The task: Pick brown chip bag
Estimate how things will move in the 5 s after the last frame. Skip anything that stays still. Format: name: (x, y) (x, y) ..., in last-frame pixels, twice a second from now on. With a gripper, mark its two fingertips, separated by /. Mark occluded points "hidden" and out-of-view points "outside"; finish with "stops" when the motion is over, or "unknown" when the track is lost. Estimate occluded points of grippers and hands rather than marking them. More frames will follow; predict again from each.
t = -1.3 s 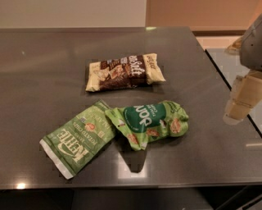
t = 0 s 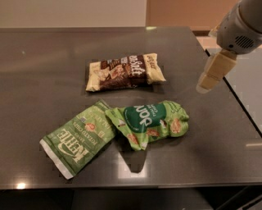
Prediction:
brown chip bag: (124, 73) (124, 73) (124, 73) (124, 73) (124, 73) (124, 73) (124, 73) (124, 73) (124, 68) (127, 58) (130, 47)
robot gripper: (201, 91)/(209, 35) (184, 83)/(192, 36) (167, 76)/(175, 37) (152, 73)/(160, 40) (142, 76)/(150, 46) (136, 80)/(144, 52) (133, 81)/(140, 56) (131, 79)/(137, 61) (132, 69)/(136, 60) (136, 57)/(140, 46) (140, 44)/(143, 33)

